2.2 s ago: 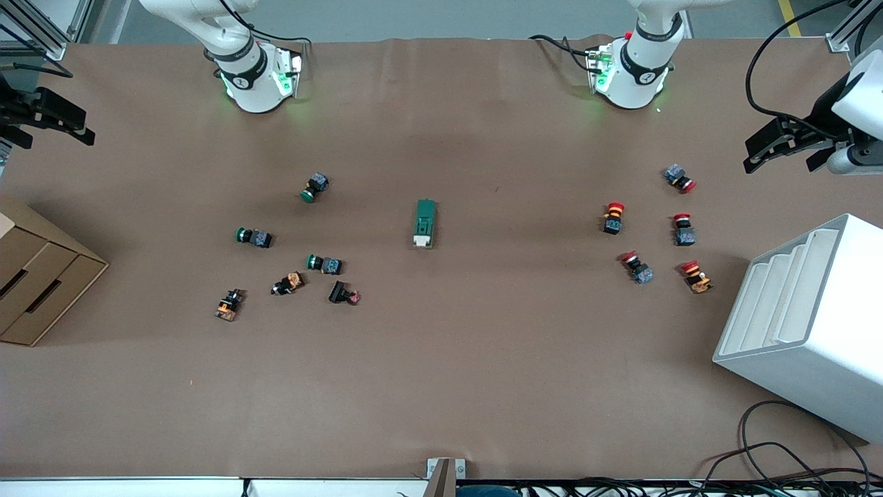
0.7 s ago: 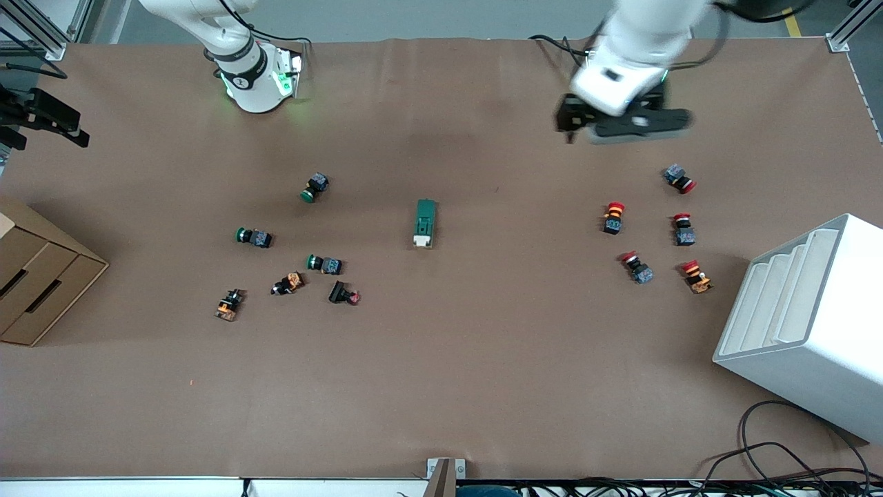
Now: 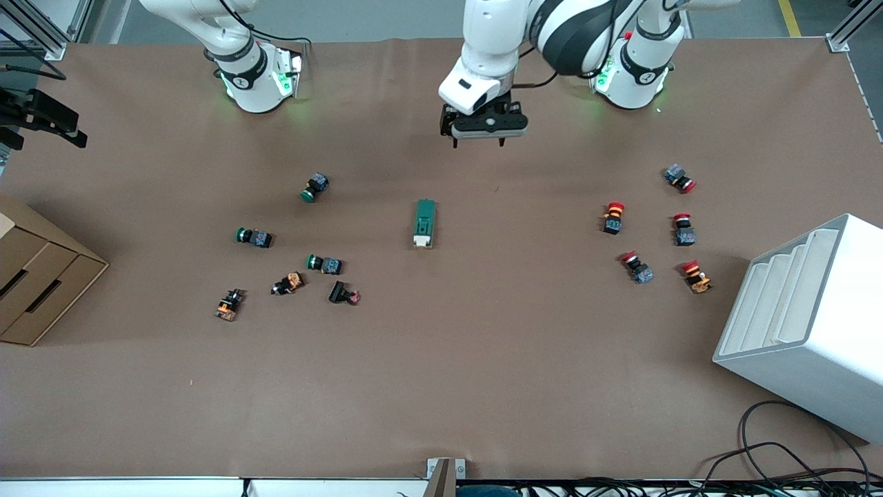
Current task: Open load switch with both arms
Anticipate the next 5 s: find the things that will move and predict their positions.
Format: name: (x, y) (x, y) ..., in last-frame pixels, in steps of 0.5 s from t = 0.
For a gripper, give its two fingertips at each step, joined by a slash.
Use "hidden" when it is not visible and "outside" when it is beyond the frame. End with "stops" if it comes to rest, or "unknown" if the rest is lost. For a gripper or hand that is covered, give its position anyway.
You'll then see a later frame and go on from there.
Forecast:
robot's left gripper: (456, 145)/(498, 143) (433, 158)/(471, 153) (417, 168)/(451, 161) (415, 182)/(448, 177) (411, 190)/(444, 185) (414, 200)/(447, 196) stops
robot's right gripper: (24, 145)/(83, 142) (32, 164)/(90, 162) (52, 230)/(105, 231) (97, 237)/(148, 244) (195, 228)/(233, 255) (337, 234)/(350, 273) (404, 246)/(405, 284) (421, 230)/(424, 265) (411, 208)/(415, 243) (413, 201)/(418, 236) (417, 189)/(423, 225)

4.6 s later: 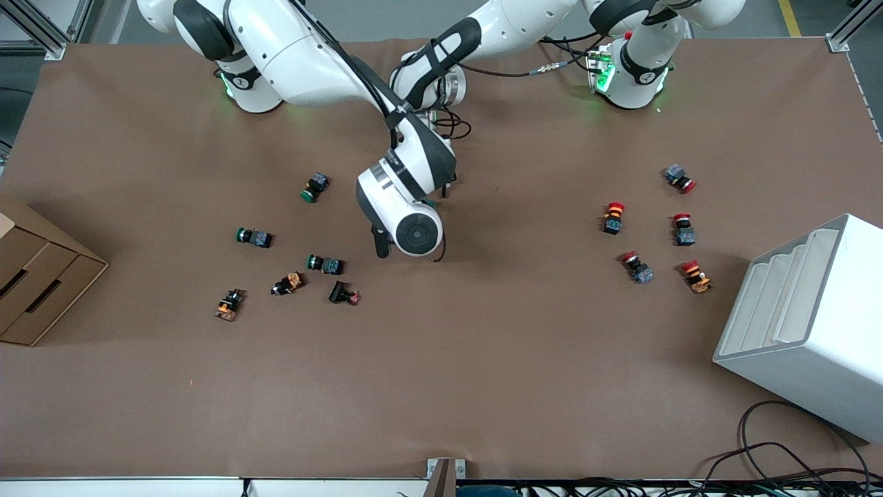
robot's right gripper: (416, 198)/(422, 233) (417, 187)/(423, 222) (415, 181)/(423, 216) (416, 176)/(425, 211) (417, 175)/(426, 209) (417, 174)/(426, 208) (417, 174)/(427, 208) (381, 210)/(399, 243) (254, 258)/(294, 281) (114, 274)/(164, 279) (48, 245)/(99, 252)

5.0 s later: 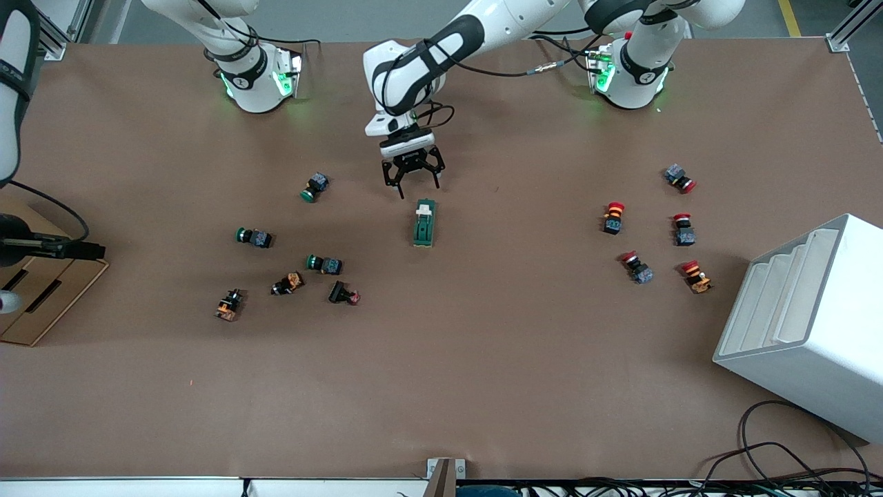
robot's left gripper: (405, 197)/(437, 188) (394, 198)/(427, 185) (396, 194)/(434, 179) (455, 198)/(501, 180) (616, 206)/(667, 189) (736, 194)/(795, 190) (785, 181)/(843, 173) (782, 164)/(840, 159) (766, 126)/(824, 123) (746, 122)/(804, 121) (751, 131)/(809, 130)
robot's right gripper: (50, 245)/(101, 252) (56, 242)/(109, 246) (56, 228)/(112, 230) (44, 196)/(102, 194) (26, 152)/(87, 149) (30, 157)/(91, 153) (30, 156)/(90, 153) (26, 146)/(88, 143) stops

